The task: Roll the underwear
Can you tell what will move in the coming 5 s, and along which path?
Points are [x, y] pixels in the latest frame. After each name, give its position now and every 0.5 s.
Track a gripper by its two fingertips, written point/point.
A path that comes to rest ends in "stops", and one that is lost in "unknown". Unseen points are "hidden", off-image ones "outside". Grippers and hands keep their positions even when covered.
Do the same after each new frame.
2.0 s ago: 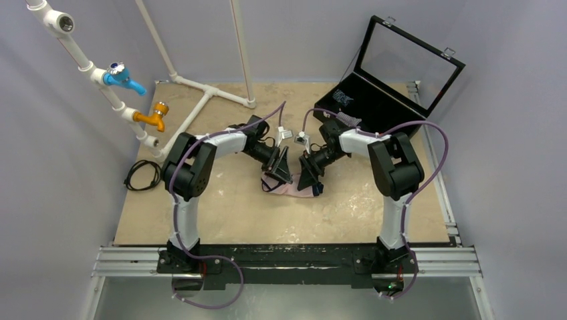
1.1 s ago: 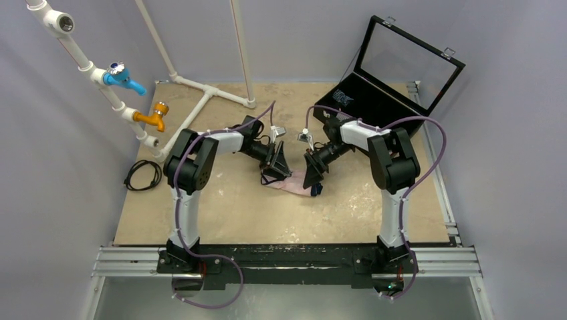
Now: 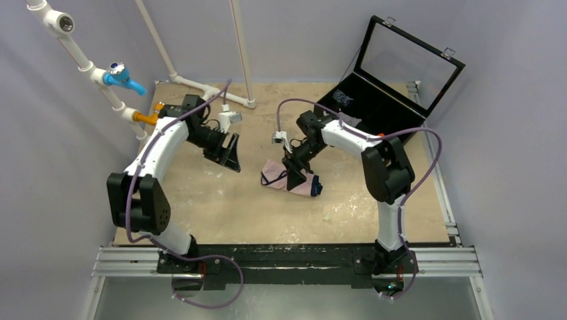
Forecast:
robot's left gripper: [230, 166]/[240, 171] [217, 164]/[229, 168] [218, 157]/[230, 162] [225, 150]/[236, 156] [226, 147]/[237, 154] [225, 148]/[237, 155] [223, 149]/[236, 155] [220, 152]/[236, 163] [223, 131]/[243, 151] [226, 141]/[245, 157] [210, 143]/[231, 155]
robot's right gripper: [287, 189]/[287, 180] [273, 182]/[276, 174] [284, 159]/[293, 154] [297, 144]/[309, 138] [310, 166]/[319, 156] [316, 181]/[321, 175] [302, 197]/[304, 190] [295, 187]/[300, 172] [297, 148]/[313, 126] [289, 185]/[298, 163] [281, 212]/[284, 193]

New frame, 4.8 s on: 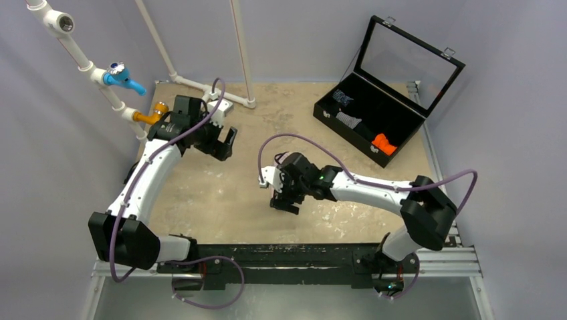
robot's left gripper: [210, 142]/[231, 154] [210, 144]/[231, 155] [211, 144]/[232, 156] [212, 150]/[232, 162] [232, 171]/[244, 191] [269, 185]/[272, 209] [285, 190]/[285, 212] [286, 192]/[286, 212] [288, 204]/[288, 205] stops
robot's right gripper: [283, 208]/[286, 187] [281, 211]/[284, 194] [282, 207]/[283, 201] [280, 204]/[280, 203] [284, 197]/[284, 197] [285, 203]/[285, 203] [286, 205]/[286, 205] [288, 204]/[288, 204] [290, 205]/[290, 205] [293, 200]/[294, 200] [300, 185]/[301, 184]

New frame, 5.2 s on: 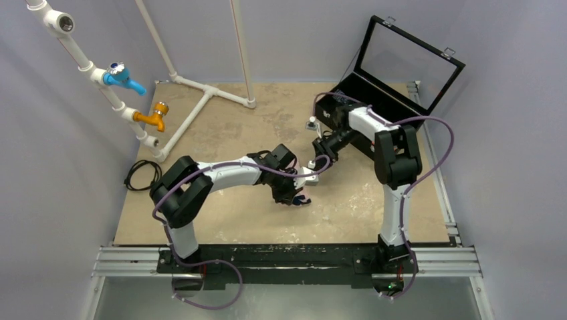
pink underwear with navy trim: [292, 188] [292, 185] [291, 184] [290, 186] [289, 187] [289, 187] [287, 187] [285, 195] [278, 203] [274, 203] [273, 202]
robot's left gripper: [291, 203]/[291, 204] [290, 197]/[290, 197] [291, 194]/[291, 194] [289, 195]/[289, 195] [289, 195]/[289, 195] [289, 195]/[289, 195] [286, 196]/[288, 195] [271, 183]/[276, 183] [237, 179]/[245, 181] [210, 182]/[221, 186] [207, 179]/[217, 187]
robot's right gripper: [313, 175]/[314, 174] [321, 173]/[324, 169] [306, 185]/[309, 175] [294, 196]/[295, 185] [294, 202]/[294, 192] [292, 200]/[292, 194] [291, 198]/[291, 198] [290, 212]/[290, 211] [283, 218]/[283, 217] [278, 218]/[278, 217] [278, 216]/[278, 215]

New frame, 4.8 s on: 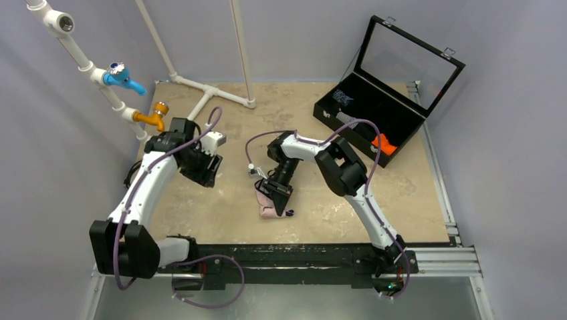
robot's left gripper: [202, 180]/[214, 186] [232, 187]/[238, 198] [265, 199]/[267, 212] [270, 205]/[272, 218] [269, 210]/[270, 220] [270, 214]/[270, 215] [274, 211]/[274, 211] stops
robot's right gripper: [279, 215]/[279, 215] [277, 214]/[278, 213] [276, 213]/[277, 212] [276, 213]/[277, 213] [277, 213]/[277, 212] [278, 210]/[280, 209] [277, 198]/[279, 197] [284, 187]/[285, 184] [270, 178]/[270, 176] [271, 195]/[272, 194] [280, 188]/[282, 186]

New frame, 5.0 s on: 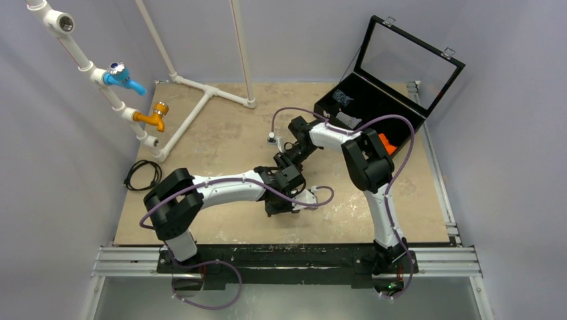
robot's left gripper: [276, 214]/[276, 214] [281, 214]/[281, 214] [299, 206]/[299, 206] [305, 203]/[305, 203] [304, 206]/[304, 206] [304, 208]/[304, 208] [302, 208]/[302, 208] [300, 209]/[300, 209] [298, 207]/[298, 207] stops
robot's right gripper: [280, 188]/[282, 186] [283, 188]/[285, 185] [302, 180]/[305, 178] [306, 178]/[311, 174] [304, 178]/[308, 175] [311, 165]/[314, 163] [332, 149]/[338, 147] [341, 148]/[348, 143] [333, 174]/[340, 161] [312, 204]/[313, 187] [306, 207]/[306, 190]

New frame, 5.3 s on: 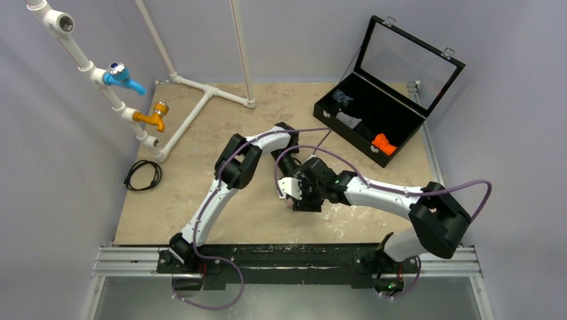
robot's left gripper: [297, 203]/[297, 203] [297, 203]/[297, 203] [294, 202]/[298, 201] [279, 195]/[284, 196] [256, 183]/[261, 185] [234, 176]/[242, 181] [260, 184]/[265, 195] [284, 199]/[286, 212] [290, 198]/[291, 209] [291, 203]/[291, 204] [293, 206]/[293, 206]
robot's right gripper: [305, 207]/[305, 191] [305, 205]/[304, 200] [304, 204]/[304, 204] [303, 207]/[303, 207] [301, 211]/[301, 210] [299, 206]/[299, 205] [297, 203]/[297, 203] [297, 205]/[297, 205] [297, 205]/[297, 205] [297, 206]/[297, 205] [301, 204]/[302, 202]

